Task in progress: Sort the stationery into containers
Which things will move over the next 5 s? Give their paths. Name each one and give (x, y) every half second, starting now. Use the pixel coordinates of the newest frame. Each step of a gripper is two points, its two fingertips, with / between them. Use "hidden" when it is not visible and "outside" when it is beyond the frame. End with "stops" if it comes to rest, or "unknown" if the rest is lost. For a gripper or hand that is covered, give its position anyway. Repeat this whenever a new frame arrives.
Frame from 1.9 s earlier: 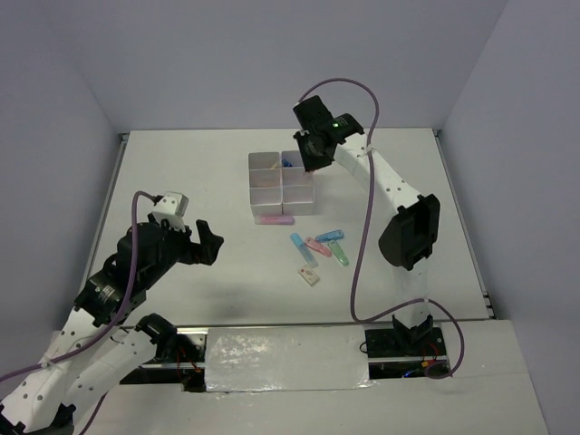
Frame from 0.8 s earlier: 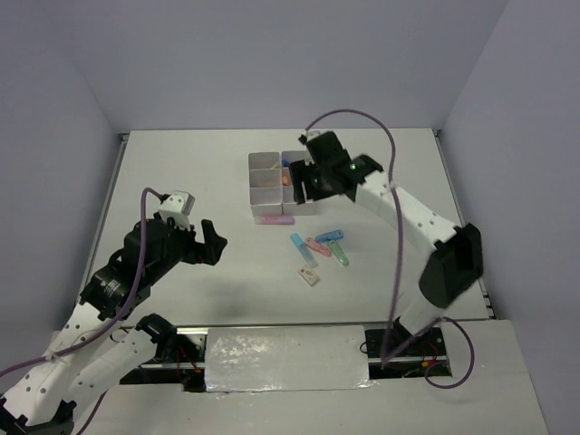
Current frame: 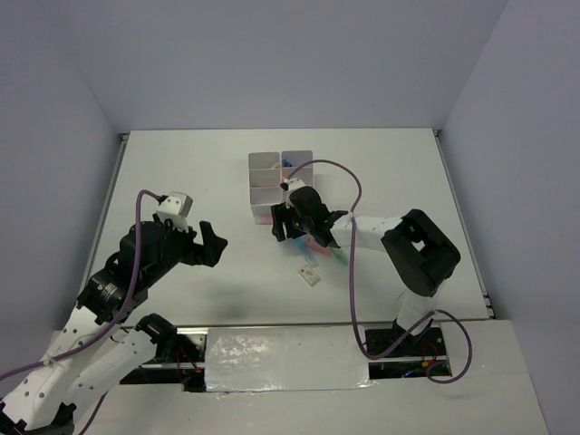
pink highlighter: (275, 220) (274, 220) (271, 221) (259, 224) (258, 225) (257, 228) (257, 251) (263, 264) (263, 250) (260, 248) (254, 246)
robot's left gripper: (196, 233)/(226, 240) (200, 234)/(228, 243) (202, 234)/(231, 243) (203, 233)/(231, 243) (204, 233)/(232, 244) (205, 234)/(232, 244) (205, 234)/(232, 245) (205, 238)/(233, 239) (236, 242)/(252, 233) (252, 244)/(257, 239) (253, 236)/(254, 235)
robot's right gripper: (273, 230)/(291, 224) (279, 223)/(297, 218) (275, 224)/(293, 218) (256, 247)/(272, 238) (263, 241)/(279, 233) (256, 238)/(269, 228) (253, 239)/(258, 235) (266, 270)/(271, 264) (272, 259)/(276, 252) (264, 258)/(269, 250) (265, 256)/(284, 235)

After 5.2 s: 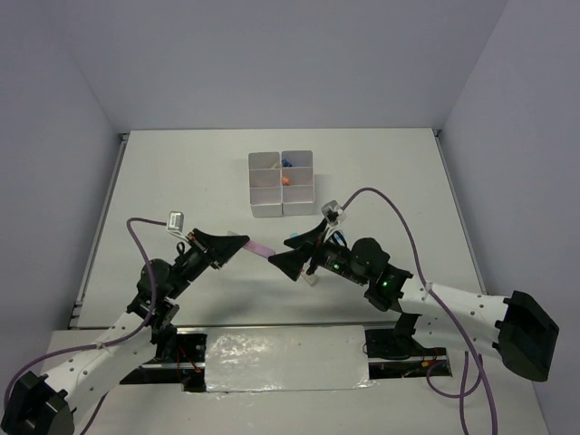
pink highlighter: (252, 246) (242, 242) (238, 242) (283, 213) hidden hidden (305, 180) stops
robot's left gripper: (246, 236)/(247, 236) (237, 233)/(236, 233) (234, 233)/(233, 233) (216, 211)/(228, 199) (179, 223)/(211, 218) (179, 234)/(211, 237) (184, 234)/(215, 238) (187, 237)/(219, 239) (191, 237)/(222, 241) (194, 238)/(224, 243) (207, 236)/(234, 240)
robot's right gripper: (269, 256)/(284, 241) (256, 255)/(260, 246) (247, 249)/(248, 246) (262, 218)/(266, 216) (309, 179)/(315, 178) (309, 180)/(315, 179) (296, 177)/(322, 171) (292, 245)/(304, 238) (295, 254)/(305, 249) (300, 255)/(311, 250) (300, 250)/(302, 249)

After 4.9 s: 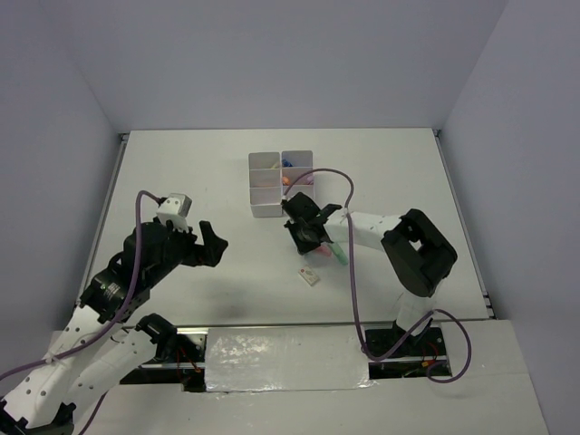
blue highlighter: (302, 249) (285, 230) (266, 248) (263, 240) (271, 189) (294, 171) (298, 172) (298, 171) (295, 168) (295, 174) (295, 175)
robot's left gripper: (197, 237)/(226, 242) (252, 225)/(266, 235) (263, 219)/(267, 238) (267, 231)/(268, 234) (270, 183)/(274, 186) (297, 165)/(302, 168) (301, 160)/(306, 163) (293, 157)/(309, 165) (284, 146)/(305, 154) (287, 142)/(310, 149) (289, 144)/(312, 149)
robot's right gripper: (302, 250)/(303, 249) (283, 235)/(285, 233) (264, 253)/(265, 250) (260, 246)/(261, 243) (322, 218)/(348, 211) (330, 229)/(358, 225) (328, 230)/(357, 223) (327, 232)/(355, 224) (322, 235)/(351, 227) (320, 236)/(348, 228) (318, 237)/(346, 229)

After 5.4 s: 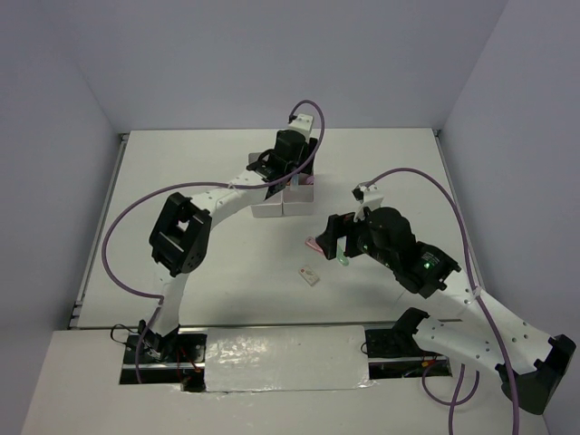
orange highlighter: (287, 181) hidden hidden hidden (287, 181) (287, 181) (288, 182) (289, 182) (291, 180) (293, 179) (300, 181)
blue highlighter: (295, 176) (295, 176) (293, 176) (290, 174) (293, 165) (295, 155) (295, 159) (295, 163) (296, 168) (301, 174) (307, 176)
robot's left gripper: (289, 152)/(309, 157) (288, 155)/(307, 160) (292, 156)/(302, 158) (291, 154)/(300, 156) (289, 147)/(297, 148) (293, 138)/(301, 140) (295, 148)/(303, 150) (293, 149)/(301, 150) (290, 154)/(298, 155) (286, 162)/(310, 168) (276, 153)/(303, 159)

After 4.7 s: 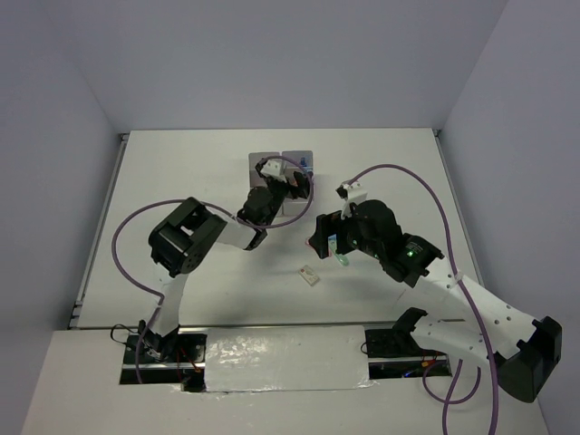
pink correction tape: (318, 247) (318, 247) (318, 247) (318, 247) (316, 248) (307, 251) (300, 245) hidden hidden hidden hidden
robot's left gripper: (284, 164)/(309, 170) (246, 119)/(278, 113) (182, 220)/(215, 212) (173, 236)/(208, 235) (172, 236)/(206, 236) (171, 237)/(205, 236) (170, 238)/(204, 237) (173, 237)/(206, 238) (175, 235)/(207, 237) stops
robot's right gripper: (310, 239)/(337, 229) (314, 237)/(340, 229) (311, 248)/(330, 239) (314, 249)/(327, 242) (310, 250)/(317, 245) (301, 252)/(307, 248) (293, 246)/(298, 241) (261, 200)/(264, 193) (266, 198)/(268, 192) (265, 199)/(267, 192) (261, 193)/(264, 184)

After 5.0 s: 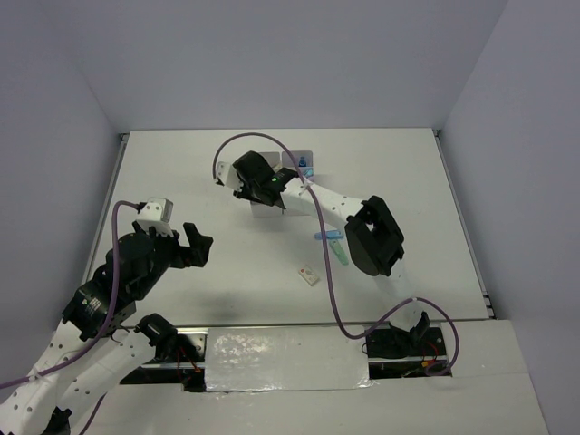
green correction tape: (338, 253) (338, 253) (338, 253) (338, 253) (338, 253) (322, 253) hidden hidden hidden hidden hidden
robot's right gripper: (261, 193)/(264, 184) (262, 201)/(266, 189) (309, 207)/(336, 194) (329, 248)/(353, 241) (331, 256)/(346, 251) (318, 256)/(324, 252) (270, 209)/(274, 202) (265, 196)/(267, 189) (264, 198)/(267, 186) (274, 193)/(301, 175) (331, 212)/(351, 232)

